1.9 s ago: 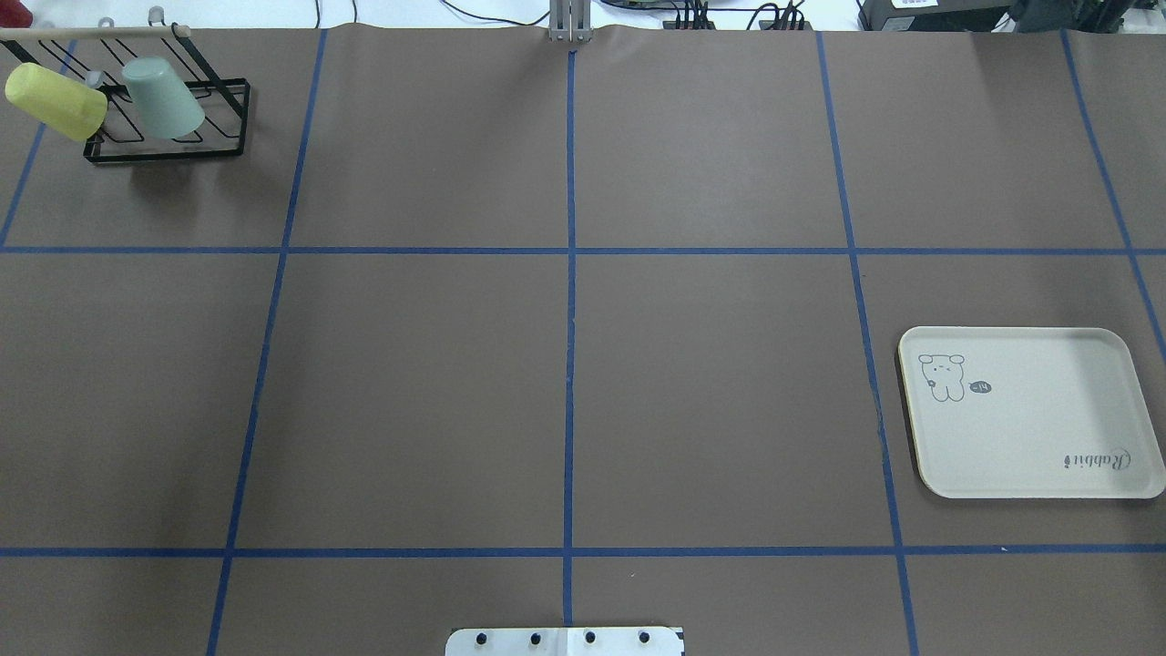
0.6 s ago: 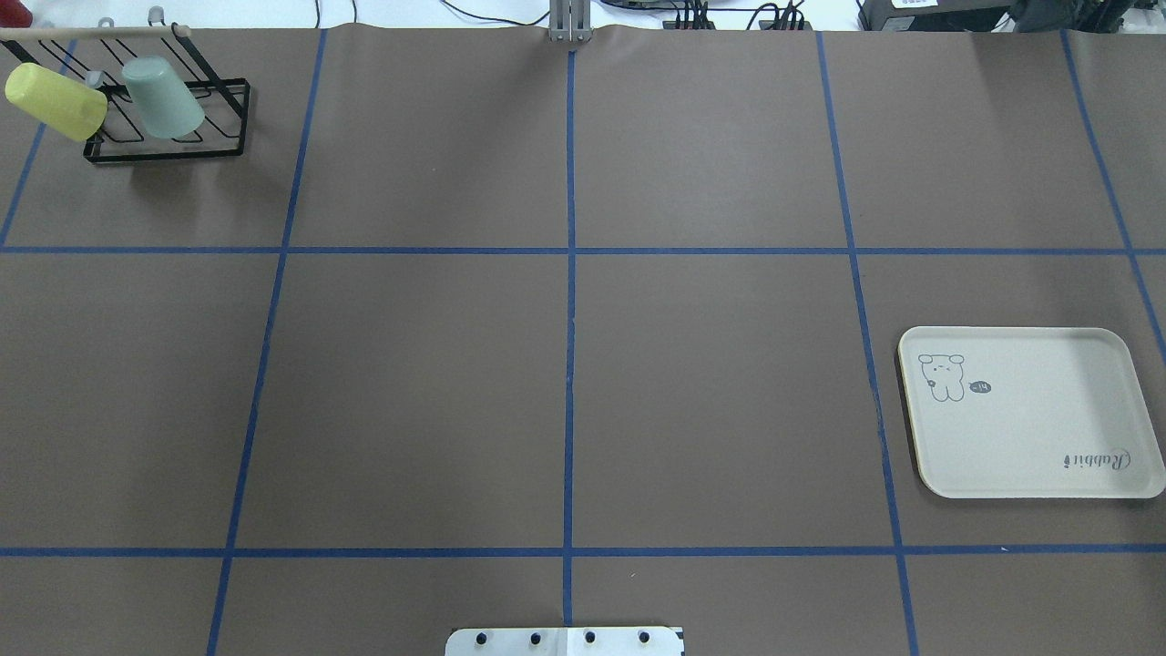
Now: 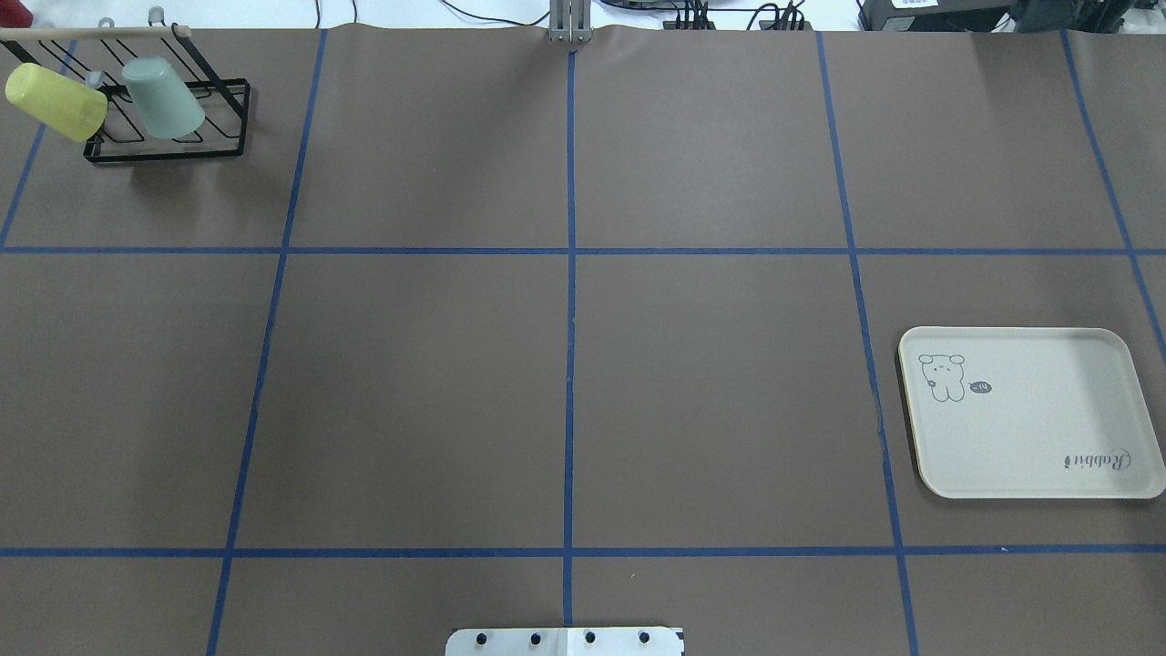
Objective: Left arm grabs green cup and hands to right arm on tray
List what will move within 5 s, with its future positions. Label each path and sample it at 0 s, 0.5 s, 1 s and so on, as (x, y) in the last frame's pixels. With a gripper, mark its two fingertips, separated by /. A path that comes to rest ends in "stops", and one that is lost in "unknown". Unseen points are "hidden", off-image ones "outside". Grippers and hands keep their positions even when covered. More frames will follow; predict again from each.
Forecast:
robot's left gripper: outside outside/(77, 93) (37, 92)/(118, 83) (73, 82)/(151, 74) (91, 78)/(165, 70) (108, 82)/(179, 75) (121, 93)/(191, 87) (121, 96)/(191, 91) (120, 98)/(190, 93) (119, 95)/(188, 91) (116, 85)/(186, 80)

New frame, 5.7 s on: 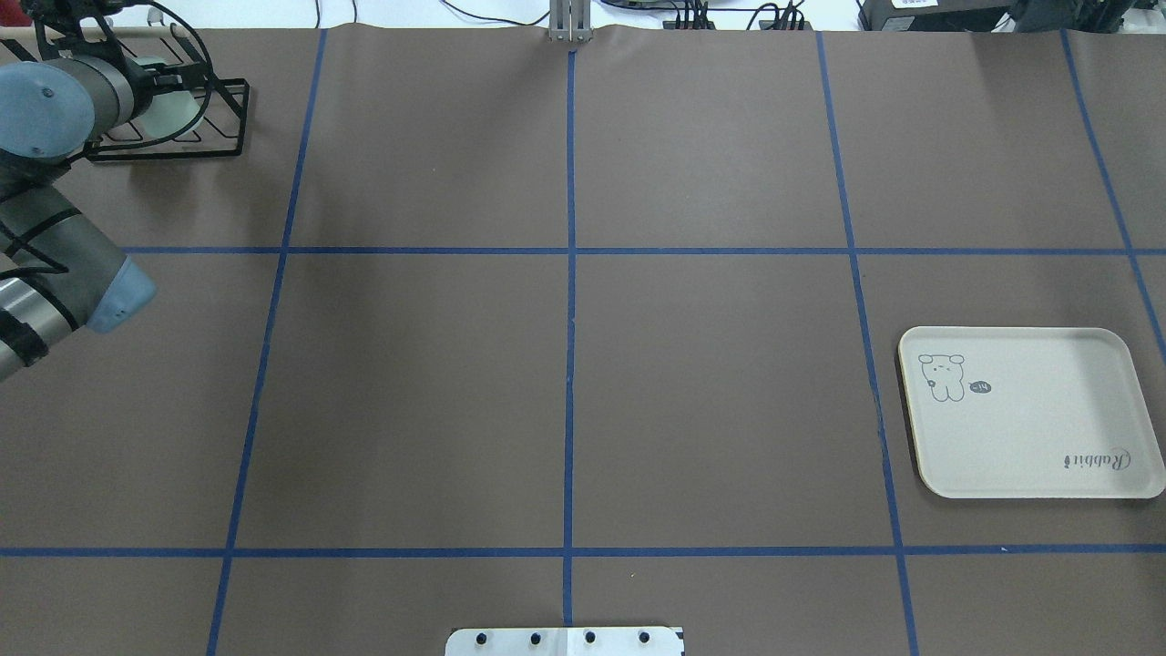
pale green cup: (162, 97) (162, 96) (164, 95) (165, 85) (147, 69) (129, 53) (102, 28) (115, 11) (149, 7) (190, 24) (237, 43)
robot's left gripper: (118, 76)/(187, 71) (124, 75)/(186, 71) (131, 74)/(182, 70) (132, 64)/(181, 60) (127, 47)/(176, 43) (98, 24)/(150, 19) outside outside outside outside (189, 25)/outside
robot's right gripper: outside outside outside outside outside outside outside outside outside outside (1096, 50)/(1153, 71)

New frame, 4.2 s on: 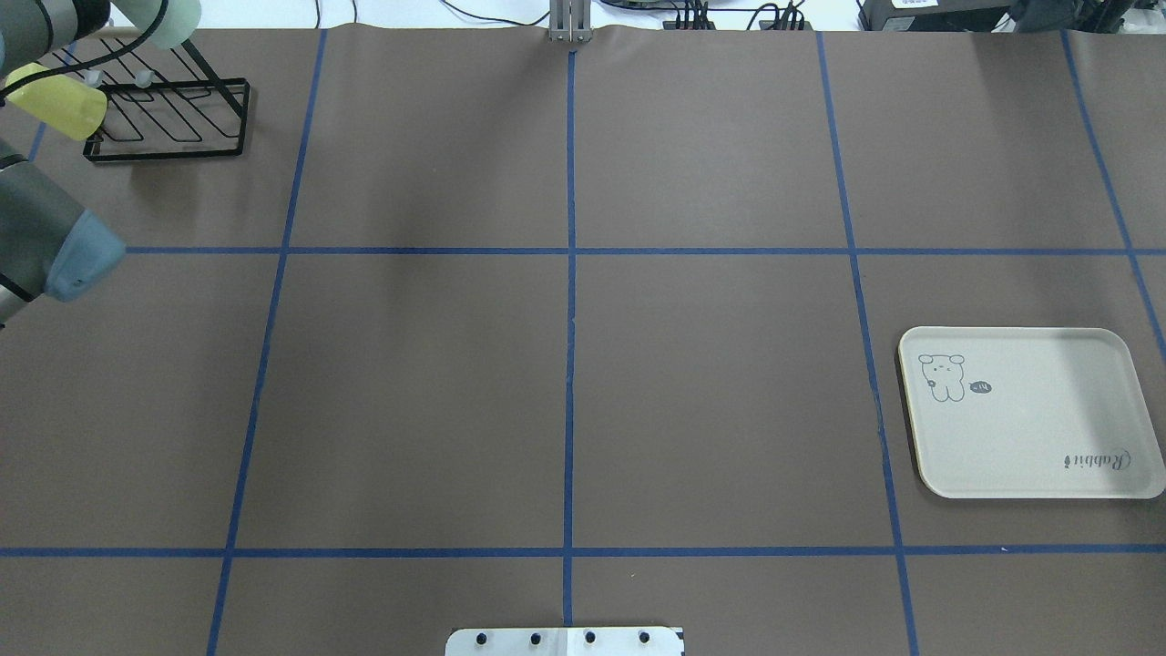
pale green cup: (158, 11) (205, 30) (262, 54) (333, 84) (386, 104) (434, 118) (482, 132) (511, 149) (530, 170) (542, 198) (549, 212)
robot's left gripper: outside (148, 2)/outside (217, 41)/(250, 8) (302, 89)/(321, 44) (368, 119)/(371, 62) (408, 131)/(399, 68) (461, 158)/(446, 90) (512, 192)/(497, 124) (514, 199)/(501, 131) (528, 228)/(517, 163) (537, 247)/(528, 183)
robot's right gripper: outside outside (1051, 47)/(1101, 77) (902, 37)/(943, 83) (767, 82)/(793, 134) (688, 136)/(705, 186) (663, 137)/(678, 186) (624, 163)/(645, 203) (613, 202)/(639, 232) stops

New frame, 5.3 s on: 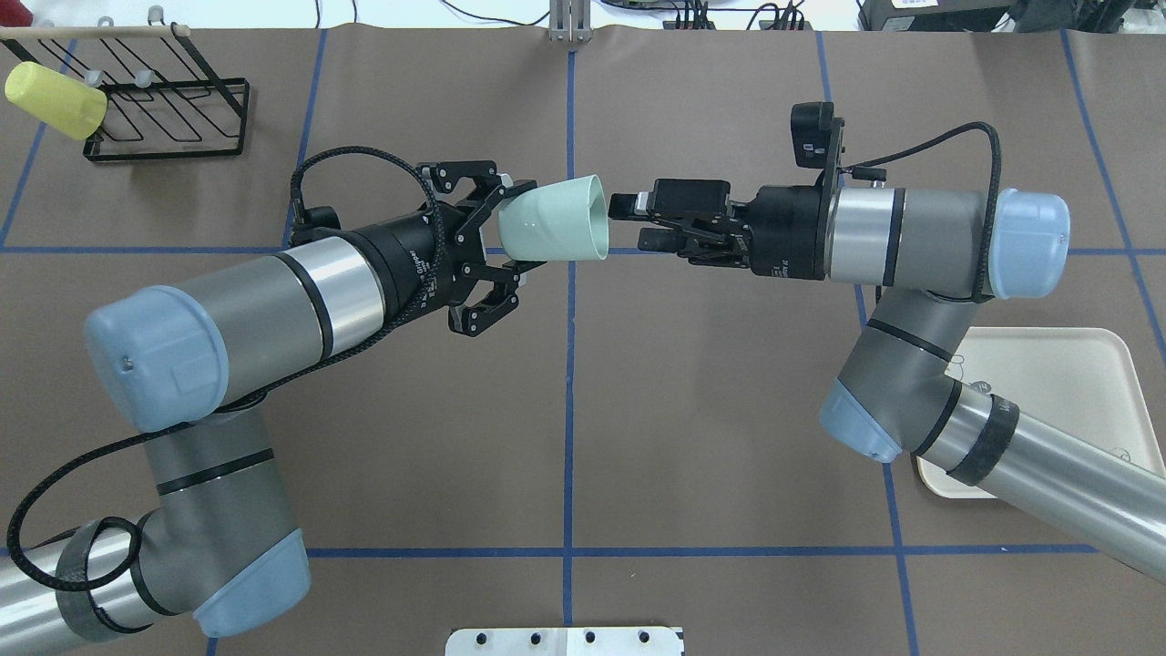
pale green cup: (554, 220) (562, 224) (569, 230) (571, 233) (579, 235) (581, 241) (581, 241) (581, 241) (578, 239) (571, 234) (585, 221)
robot's left gripper: (540, 250)/(531, 186) (548, 252)/(540, 188) (554, 259)/(546, 195) (555, 260)/(547, 196) (563, 264)/(555, 199) (566, 270)/(558, 206) (565, 271)/(558, 207) (566, 270)/(559, 206) (566, 270)/(559, 206) (559, 286)/(550, 199) (555, 287)/(546, 197)
robot's right gripper: (614, 207)/(640, 236) (610, 209)/(637, 238) (603, 206)/(629, 234) (601, 207)/(624, 231) (600, 210)/(619, 230) (600, 215)/(615, 232) (600, 218)/(615, 233) (603, 228)/(613, 238) stops

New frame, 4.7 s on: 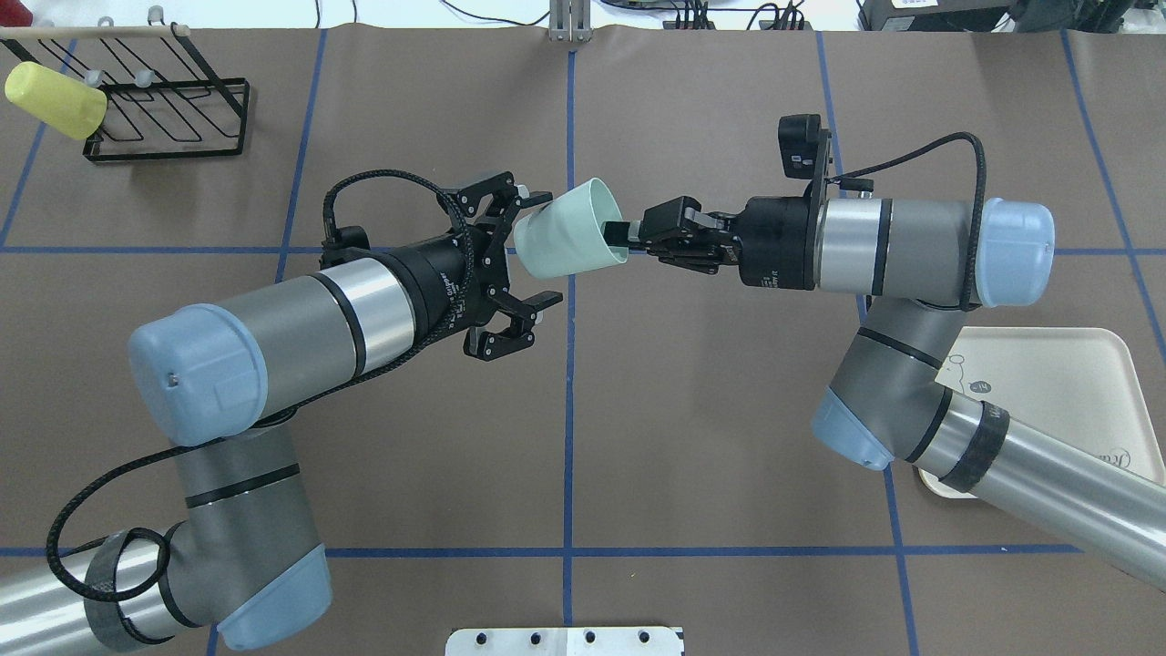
pale green cup: (570, 230) (598, 213) (642, 182) (737, 139) (830, 156) (918, 198) (993, 243) (1020, 293) (1047, 343) (1037, 363) (1033, 377)
robot's left gripper: (556, 288)/(547, 198) (554, 285)/(544, 195) (550, 282)/(545, 192) (531, 282)/(552, 206) (493, 267)/(541, 214) (436, 217)/(499, 181) (379, 169)/(451, 144) (332, 141)/(408, 122) (320, 147)/(395, 129) stops
robot's right gripper: (608, 233)/(610, 234) (623, 229)/(624, 230) (678, 179)/(679, 180) (765, 138)/(766, 139) (867, 146)/(869, 146) (947, 187)/(949, 186) (1027, 226)/(1029, 225) (1079, 291)/(1082, 290) (1072, 325)/(1074, 323) (1058, 342)/(1060, 341) (1051, 354)/(1056, 351)

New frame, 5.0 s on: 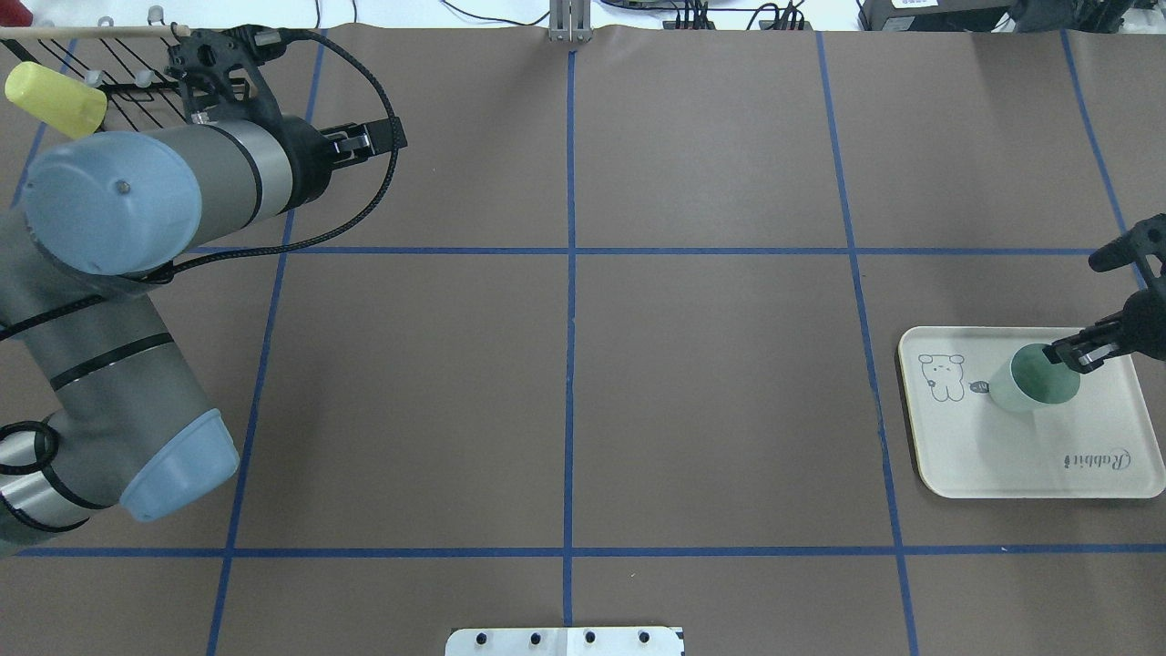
robot's left gripper: (319, 150)/(394, 133) (319, 151)/(393, 133) (290, 136)/(367, 123) (116, 88)/(203, 98) outside/(5, 128) outside outside outside outside stops
robot's right gripper: (1051, 354)/(1056, 351) (1038, 366)/(1076, 341) (1070, 357)/(1120, 329) outside outside outside outside outside outside outside outside

